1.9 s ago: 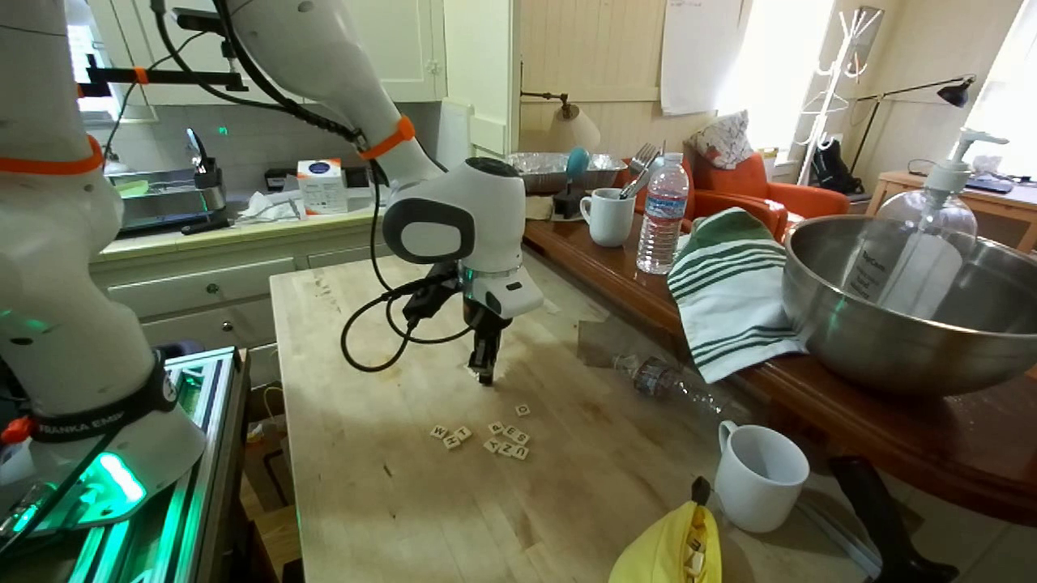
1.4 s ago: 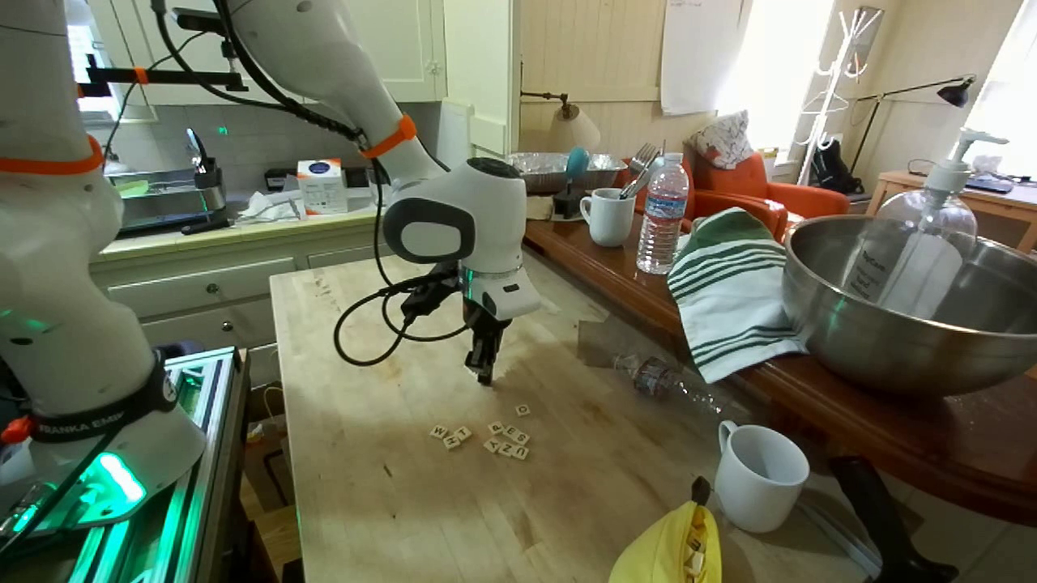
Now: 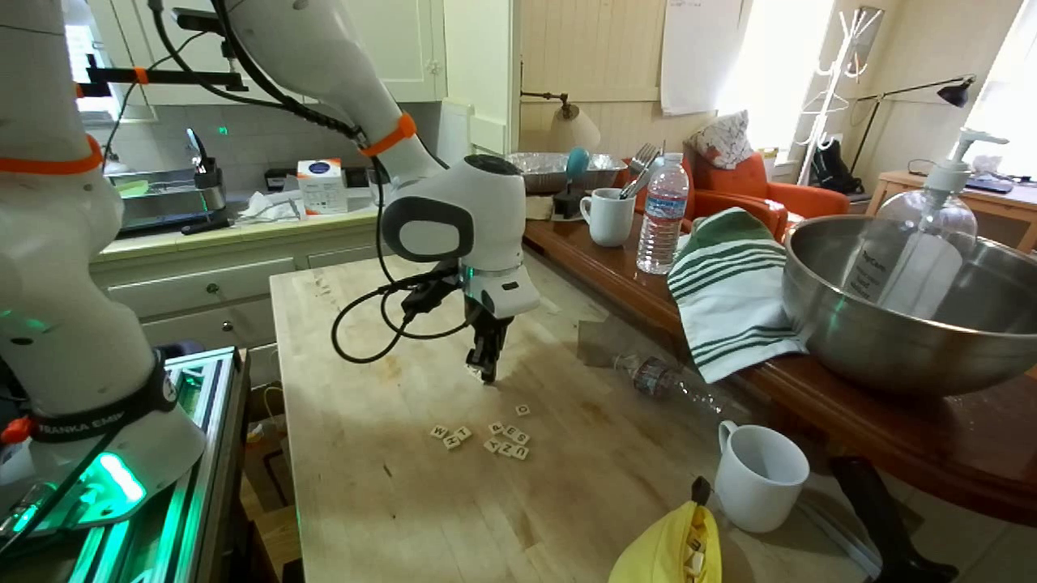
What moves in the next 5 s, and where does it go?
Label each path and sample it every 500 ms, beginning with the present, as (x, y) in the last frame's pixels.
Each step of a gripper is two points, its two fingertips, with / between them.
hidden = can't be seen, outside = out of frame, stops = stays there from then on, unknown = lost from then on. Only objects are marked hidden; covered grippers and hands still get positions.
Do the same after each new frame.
gripper: (488, 380)/(488, 379) (494, 370)/(494, 369) (488, 374)/(488, 374) (488, 391)/(488, 390) (501, 403)/(501, 403) (504, 418)/(504, 418) (500, 427)/(499, 427) (498, 430)/(498, 430) (495, 430)/(494, 429) (485, 425)/(485, 425) (482, 418)/(482, 418)

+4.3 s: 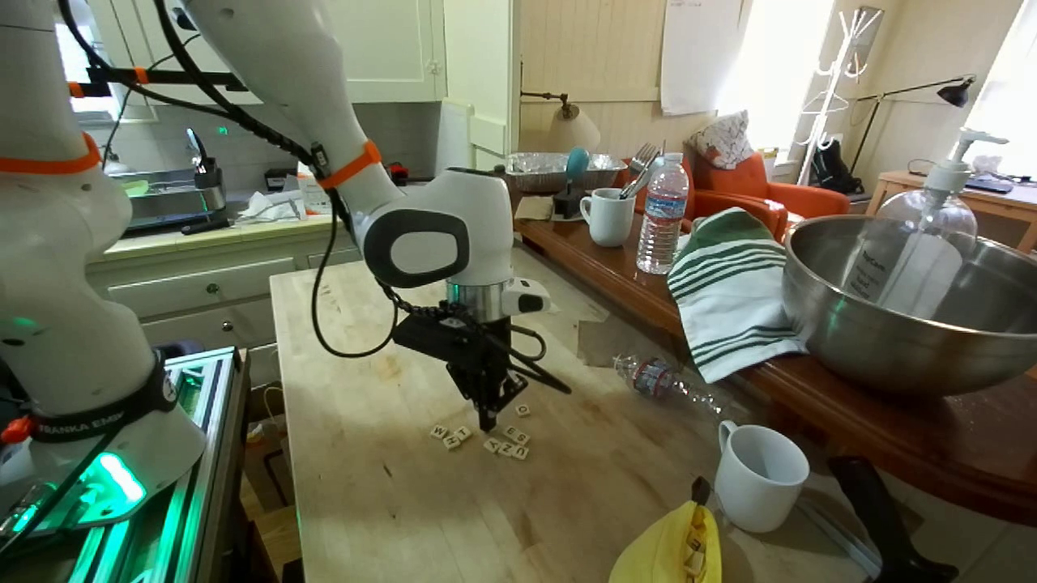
small cream letter tile: (488, 426) (483, 419) (478, 411) stops
gripper: (489, 428)/(488, 428) (485, 422)/(485, 421) (477, 412)/(477, 412) (473, 406)/(473, 405) (481, 394)/(481, 394) (484, 392)/(484, 392) (492, 396)/(491, 395) (485, 399)/(484, 398) stops

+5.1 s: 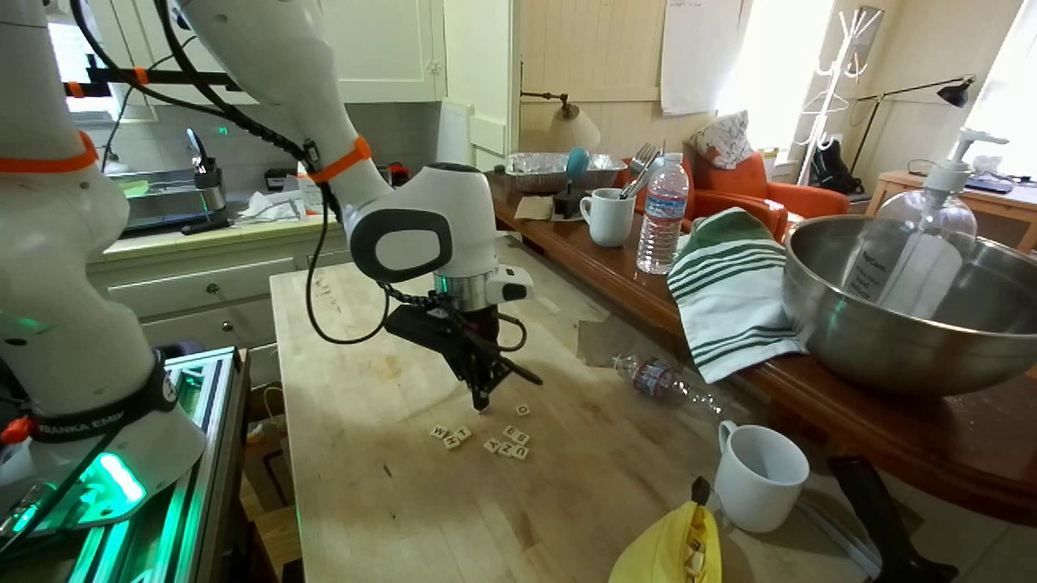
small cream letter tile: (480, 405) (486, 400) (486, 397) (485, 392) (483, 390) (486, 389) stops
gripper: (482, 406)/(482, 406) (488, 401)/(488, 400) (486, 397)/(486, 397) (485, 394)/(485, 393) (484, 391)/(484, 391) (488, 391)/(488, 391) (492, 390)/(492, 390) stops

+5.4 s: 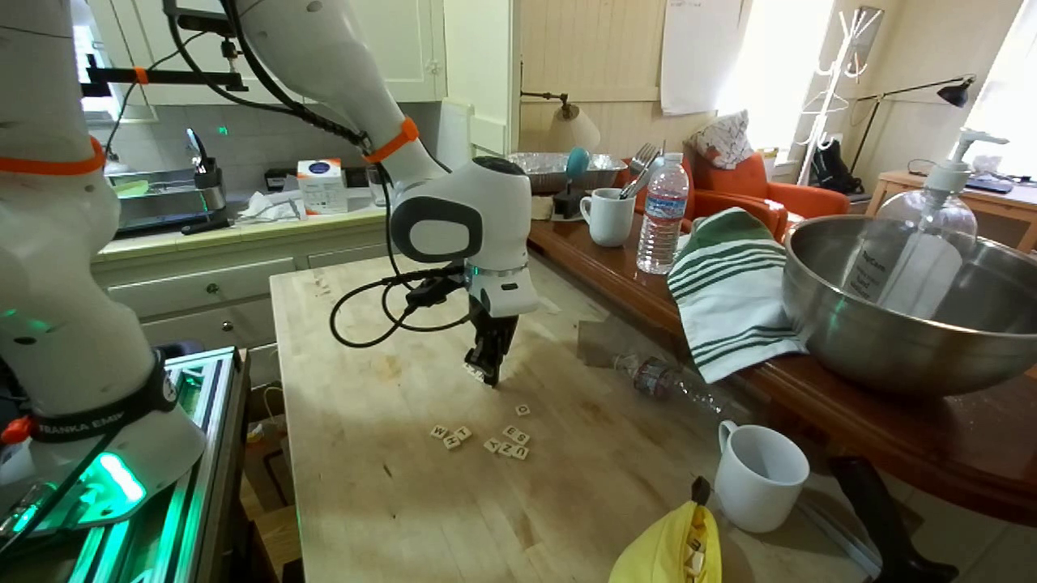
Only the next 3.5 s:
gripper: (491, 383)/(491, 383) (491, 383)/(491, 383) (492, 382)/(493, 382) (497, 375)/(497, 375) (495, 369)/(500, 359) (488, 362)/(489, 333) (481, 354)/(469, 323) (481, 350)/(462, 322)

